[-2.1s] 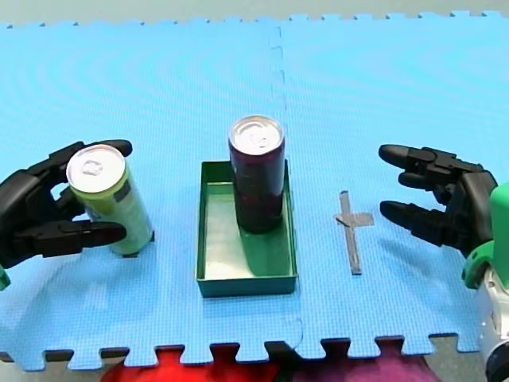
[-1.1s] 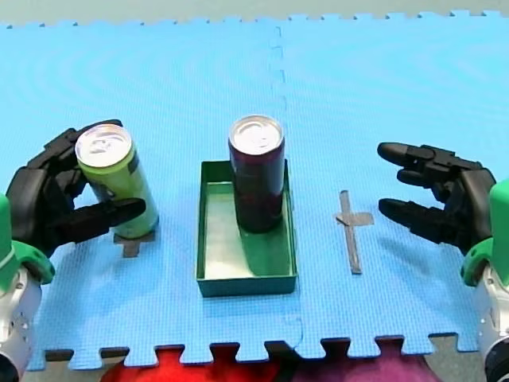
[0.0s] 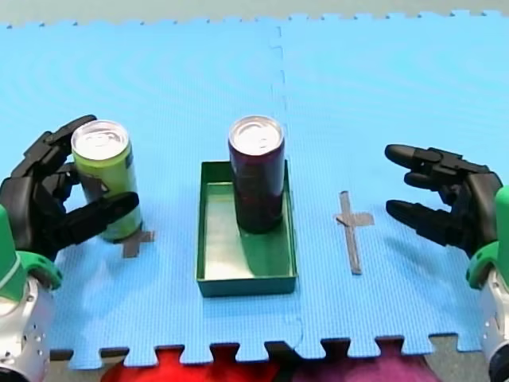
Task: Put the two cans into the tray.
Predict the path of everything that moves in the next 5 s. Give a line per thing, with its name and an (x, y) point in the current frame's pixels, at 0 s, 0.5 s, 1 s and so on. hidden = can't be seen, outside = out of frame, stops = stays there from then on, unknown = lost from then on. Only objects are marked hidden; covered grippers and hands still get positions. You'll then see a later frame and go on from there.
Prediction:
green can: (109, 181) (118, 186) (125, 184) (135, 167) (149, 144) (170, 141) (187, 154) (190, 160) (197, 163) (207, 169) (217, 176)
robot's left hand: (115, 166) (125, 171) (132, 174) (140, 156) (152, 131) (183, 130) (199, 144) (200, 149) (208, 152) (220, 157) (227, 164)
robot's right hand: (395, 184) (391, 188) (386, 190) (384, 191) (386, 190) (385, 189) (386, 189) (386, 188) stops

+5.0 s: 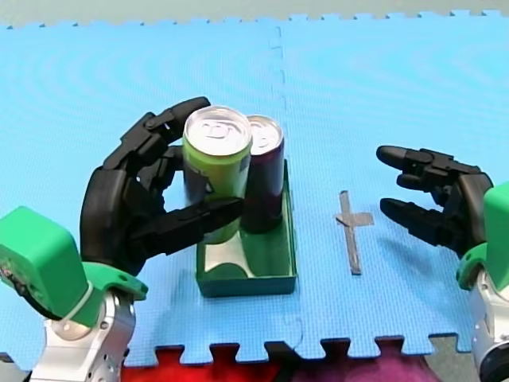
green can: (217, 176) (221, 179) (220, 182) (221, 189) (227, 192) (231, 196) (230, 201) (229, 204) (230, 206) (228, 210) (226, 213)
robot's left hand: (227, 164) (233, 167) (232, 171) (233, 177) (239, 179) (243, 183) (244, 191) (242, 191) (241, 194) (241, 197) (239, 201)

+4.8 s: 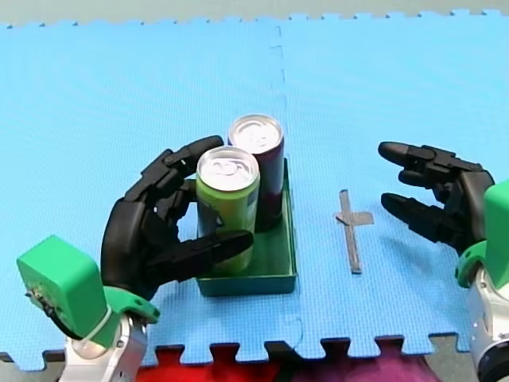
green can: (227, 212) (226, 216) (226, 216) (229, 219) (230, 222) (229, 223) (228, 224) (227, 224) (227, 225) (225, 227) (224, 229)
robot's left hand: (240, 200) (237, 205) (238, 205) (240, 209) (241, 212) (241, 213) (240, 215) (239, 216) (238, 219) (237, 217) (233, 205)

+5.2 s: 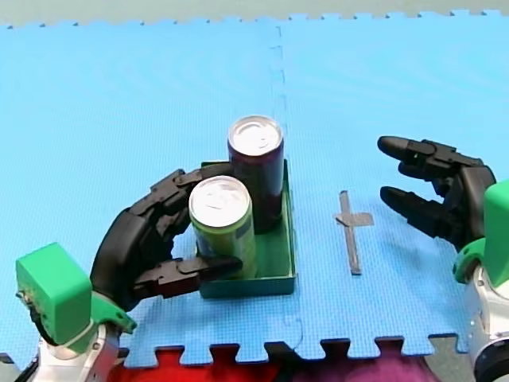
robot's left hand: (224, 204) (221, 223) (209, 229) (199, 223) (181, 222) (136, 224) (85, 194) (86, 185) (89, 193) (80, 204) (70, 210)
robot's right hand: (389, 174) (390, 173) (389, 175) (390, 176) (391, 176) (393, 175) (388, 176) (371, 183) (365, 196) (363, 209) (365, 217)

